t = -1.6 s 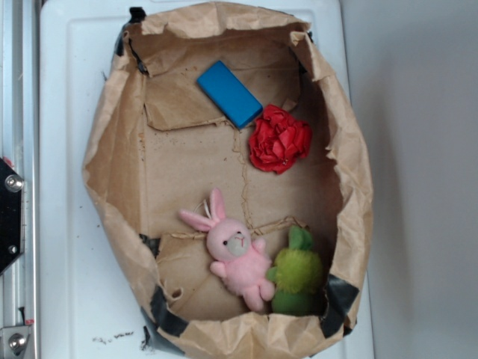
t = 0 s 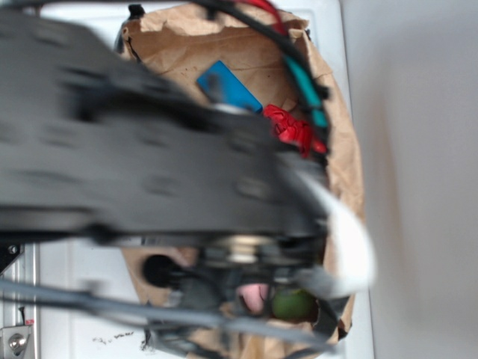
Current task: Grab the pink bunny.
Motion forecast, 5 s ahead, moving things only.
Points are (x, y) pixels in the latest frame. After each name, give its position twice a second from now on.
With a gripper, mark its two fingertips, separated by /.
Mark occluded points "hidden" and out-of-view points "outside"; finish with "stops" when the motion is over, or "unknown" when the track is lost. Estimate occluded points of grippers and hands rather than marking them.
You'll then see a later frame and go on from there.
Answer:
pink plush bunny: (236, 256) (236, 256) (236, 256) (236, 256) (236, 256) (236, 256) hidden (253, 266) (255, 266) (262, 259) (264, 233)
green plush toy: (296, 275) (296, 275) (296, 275) (296, 275) (296, 275) (296, 277) (296, 284) (301, 289) (303, 292) (305, 286) (306, 282)
black robot gripper: (205, 314)/(243, 251) (248, 298)/(293, 234) (248, 292)/(291, 226) (224, 285)/(268, 220) (193, 276)/(241, 212) (177, 272)/(227, 208) (220, 284)/(261, 217) (237, 286)/(275, 226) (246, 278)/(276, 241) (246, 274)/(280, 238) (241, 248)/(279, 211)

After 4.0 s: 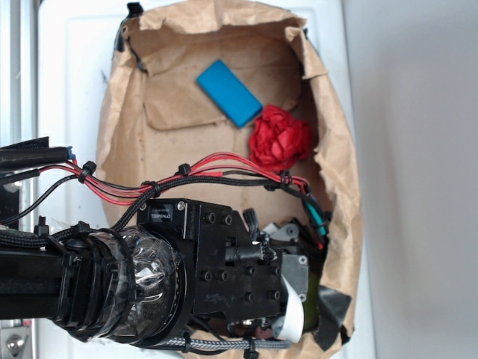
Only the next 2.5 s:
pink plush bunny: (255, 266) (262, 259) (264, 233) (255, 183) (236, 166) (233, 162)
green plush toy: (303, 292) (305, 286) (306, 282) stops
black robot gripper: (246, 278)/(276, 241) (246, 274)/(280, 238) (241, 248)/(279, 211) (228, 200)/(269, 158) (208, 191)/(243, 146) (208, 191)/(232, 142)

